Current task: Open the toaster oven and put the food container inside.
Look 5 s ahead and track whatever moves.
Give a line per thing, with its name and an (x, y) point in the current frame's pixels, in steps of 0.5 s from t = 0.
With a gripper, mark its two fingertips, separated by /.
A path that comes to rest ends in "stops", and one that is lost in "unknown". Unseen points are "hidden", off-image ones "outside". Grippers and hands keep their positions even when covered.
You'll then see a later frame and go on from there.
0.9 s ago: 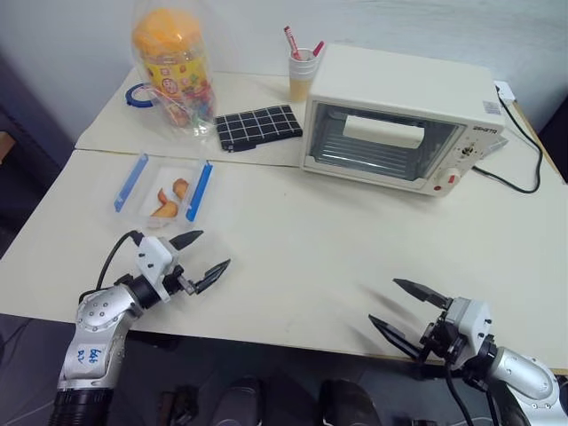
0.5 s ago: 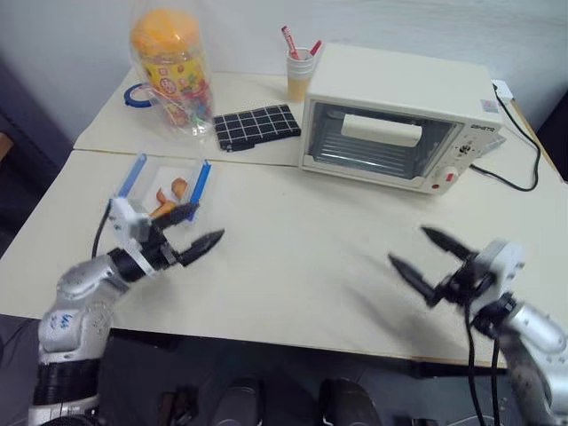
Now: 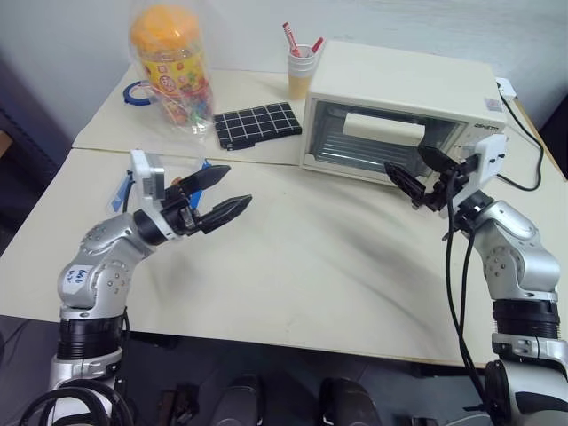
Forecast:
clear food container with blue latches: (160, 191) (160, 191) (160, 191) (160, 191) (160, 191) (160, 191) (160, 191) (160, 191) (164, 192) (167, 193) (183, 190)
glass toaster oven door with white handle: (378, 146) (376, 147) (363, 181) (365, 189) (362, 203) (352, 205) stops
left gripper: (231, 168)/(252, 196) (231, 170)/(255, 198) (252, 154)/(267, 171) (309, 158)/(310, 161) (315, 191)/(318, 196) (278, 206)/(290, 220) (139, 225)/(172, 244) (75, 258)/(111, 257) (94, 241)/(118, 242) (113, 224)/(125, 227) (135, 209)/(139, 214)
right gripper: (417, 147)/(384, 162) (414, 142)/(376, 161) (394, 206)/(365, 237) (400, 222)/(371, 253) (430, 258)/(398, 290) (426, 228)/(391, 266) (365, 221)/(342, 265) (350, 228)/(331, 274) (351, 234)/(333, 281) (352, 241)/(335, 289) (360, 243)/(342, 291)

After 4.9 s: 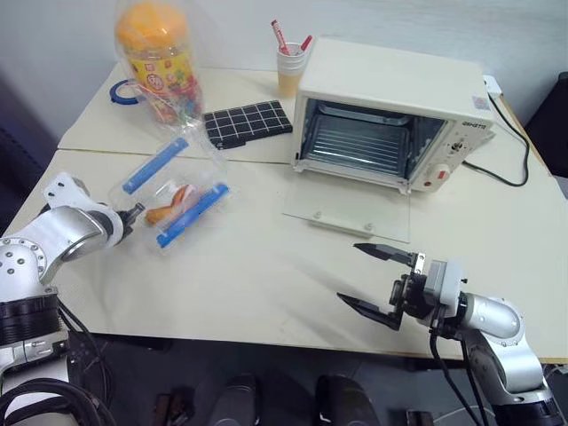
clear food container with blue latches: (172, 193) (227, 179) (308, 185) (356, 190) (355, 193) (355, 196) (361, 188) (367, 165) (362, 147) (359, 136) (359, 136)
glass toaster oven door with white handle: (352, 205) (352, 205) (352, 205) (352, 205) (352, 205) (352, 205) (352, 205) (352, 205) (352, 205) (353, 201) (357, 179)
left gripper: (124, 216)/(130, 220) (176, 184)/(178, 191) (257, 171)/(258, 179) (308, 166)/(307, 173) (315, 134)/(314, 141) (294, 166)/(295, 171) (294, 208)/(295, 211) (325, 183)/(326, 186) (321, 167)/(322, 170) (295, 167)/(298, 172) (263, 166)/(272, 183)
right gripper: (353, 244)/(336, 293) (389, 241)/(365, 284) (418, 245)/(385, 285) (431, 253)/(392, 290) (435, 258)/(393, 294) (399, 259)/(378, 279) (370, 240)/(369, 244) (385, 204)/(383, 207) (389, 185)/(387, 188) (402, 182)/(400, 186) (403, 171)/(401, 175)

